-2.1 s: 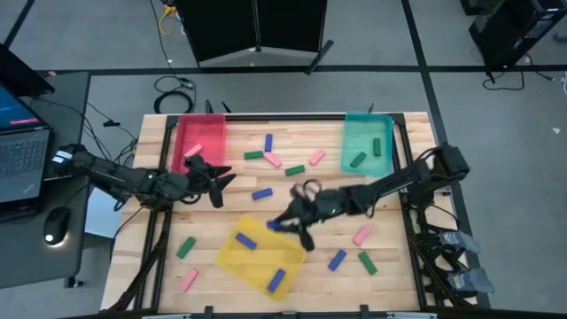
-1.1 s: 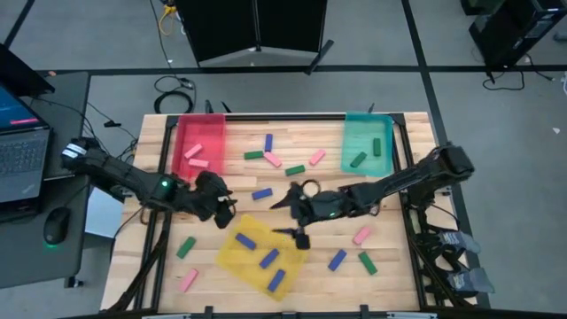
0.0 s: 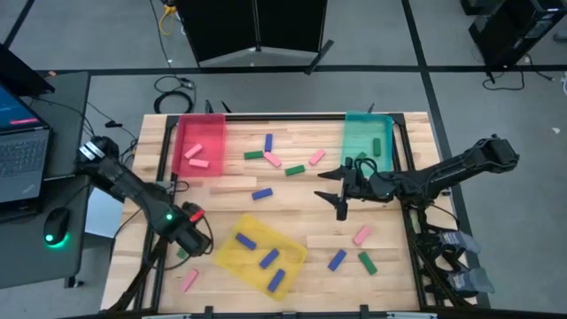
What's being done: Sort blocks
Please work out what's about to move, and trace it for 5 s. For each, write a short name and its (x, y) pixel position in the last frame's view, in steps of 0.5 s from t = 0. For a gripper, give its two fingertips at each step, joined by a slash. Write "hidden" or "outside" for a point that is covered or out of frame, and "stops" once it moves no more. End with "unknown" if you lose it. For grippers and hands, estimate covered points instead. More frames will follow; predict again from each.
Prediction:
green block: (186, 247) hidden hidden hidden (237, 201) (280, 175) (334, 151) (357, 141) (362, 140) (365, 140) (367, 141)
robot's left gripper: (186, 233)/(194, 239) (185, 243)/(195, 253) (186, 245)/(196, 255) (190, 247)/(194, 251) (214, 210)/(218, 214) (287, 173)/(290, 179) (334, 147)/(337, 151) (361, 138)/(364, 141) (361, 131)/(369, 140) (357, 128)/(362, 137) (351, 137)/(354, 146)
robot's right gripper: (314, 192)/(317, 176) (314, 191)/(317, 176) (314, 191)/(317, 177) (314, 192)/(317, 179) (315, 193)/(316, 179) (322, 199)/(322, 182) (331, 202)/(330, 185) (333, 207)/(331, 190) (335, 214)/(333, 196) stops

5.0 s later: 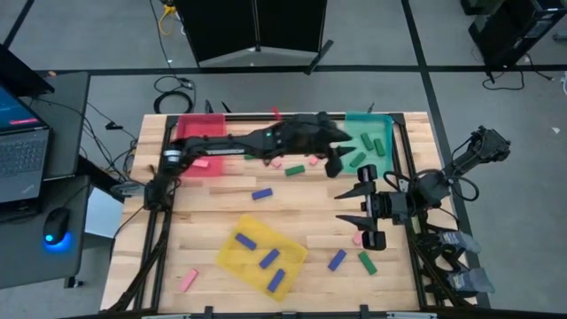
pink block: (317, 157) (317, 157) hidden hidden hidden hidden hidden hidden (245, 149) (215, 144) (210, 144)
robot's left gripper: (351, 137)/(354, 146) (274, 149)/(275, 158) (236, 158)/(239, 166) (224, 156)/(227, 163) (224, 156)/(227, 164) (224, 158)/(227, 165) (225, 158)/(228, 166) (224, 158)/(228, 166) (218, 150)/(220, 157) (209, 147)/(209, 155) (210, 147)/(210, 156)
robot's right gripper: (338, 216)/(336, 198) (320, 191)/(321, 176) (294, 176)/(297, 164) (307, 169)/(310, 157) (313, 163)/(312, 147) (318, 166)/(312, 152) (319, 165)/(315, 157) (312, 159)/(311, 154) (254, 156)/(254, 150) (213, 149)/(215, 144) (206, 150)/(209, 145)

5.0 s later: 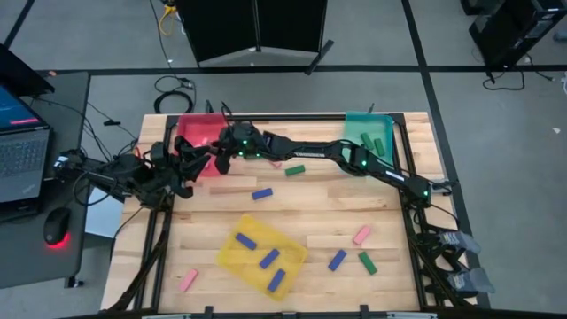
blue block: (261, 193) (261, 193) (261, 193) (261, 193) (261, 193) (261, 193) (261, 193) (261, 193) hidden (249, 235) hidden
robot's left gripper: (210, 147)/(210, 156) (210, 148)/(210, 156) (211, 149)/(212, 157) (217, 149)/(220, 156) (237, 157)/(242, 163) (264, 173)/(268, 182) (264, 185)/(267, 197) (262, 189)/(264, 197) (264, 185)/(265, 191) (256, 230)/(254, 236) (251, 239)/(249, 253)
robot's right gripper: (206, 150)/(209, 145) (201, 147)/(205, 139) (200, 143)/(202, 134) (251, 138)/(254, 131) (312, 139)/(316, 132) (326, 146)/(329, 139) (324, 154)/(326, 147) (324, 154)/(326, 147) (324, 155)/(326, 148) (324, 156)/(326, 149) (320, 182)/(320, 172)

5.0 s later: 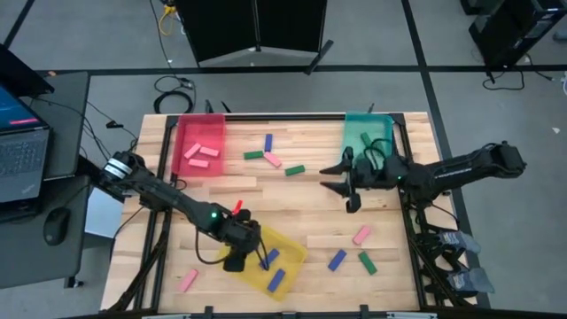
pink block: (361, 235) (361, 235) (361, 235) (361, 235) hidden hidden hidden hidden (322, 209) (291, 193) (252, 172)
robot's left gripper: (251, 239)/(249, 253) (254, 233)/(251, 255) (229, 237)/(229, 256) (230, 224)/(232, 244) (230, 218)/(233, 238) (231, 212)/(235, 231) (231, 209)/(236, 228) (231, 209)/(235, 228) (233, 208)/(238, 227) (229, 199)/(237, 219) (224, 191)/(234, 210)
robot's right gripper: (320, 182)/(320, 172) (313, 199)/(313, 181) (304, 193)/(306, 177) (303, 184)/(305, 169) (322, 196)/(321, 181) (361, 229)/(357, 214) (366, 243)/(359, 228) (363, 241)/(360, 233) (338, 226)/(336, 220) (267, 172)/(267, 166) (213, 158)/(214, 152)

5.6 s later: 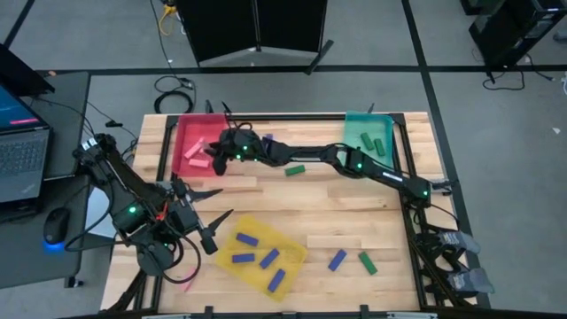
green block: (253, 155) (253, 155) (253, 155) (253, 155) (253, 155) (253, 155) (253, 155) hidden hidden (330, 136) (344, 140)
robot's left gripper: (223, 190)/(233, 209) (223, 190)/(233, 208) (225, 193)/(234, 212) (232, 184)/(242, 197) (245, 148)/(252, 158) (249, 145)/(254, 157) (252, 145)/(256, 159) (252, 151)/(256, 159) (253, 152)/(255, 156) (309, 141)/(312, 144) (350, 136)/(353, 139)
robot's right gripper: (204, 150)/(206, 146) (200, 153)/(205, 141) (203, 143)/(205, 133) (277, 143)/(279, 137) (322, 159)/(323, 152) (323, 172)/(324, 164) (323, 177)/(324, 170) (323, 181)/(324, 173) (326, 180)/(327, 172) (348, 174)/(349, 165) (347, 174)/(348, 166)

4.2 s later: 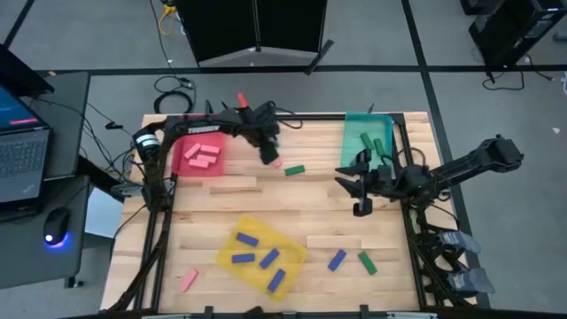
green block: hidden (330, 136) (354, 142) (356, 157) hidden hidden hidden (356, 158) stops
green block: (358, 159) (358, 159) (358, 159) (361, 162) hidden hidden hidden (369, 167) stops
robot's left gripper: (270, 146)/(272, 150) (329, 135)/(331, 138) (356, 140)/(359, 143) (355, 138)/(363, 147) (345, 128)/(347, 132) (266, 138)/(267, 141) (232, 152)/(233, 154) (227, 153)/(228, 155) stops
robot's right gripper: (335, 179)/(335, 170) (347, 175)/(348, 166) (347, 174)/(348, 166) (347, 174)/(348, 166) (347, 180)/(348, 172) (325, 167)/(326, 161) (292, 161)/(294, 155) (274, 162)/(276, 155) (270, 168)/(276, 155) (272, 169)/(279, 157) (274, 167)/(276, 162)

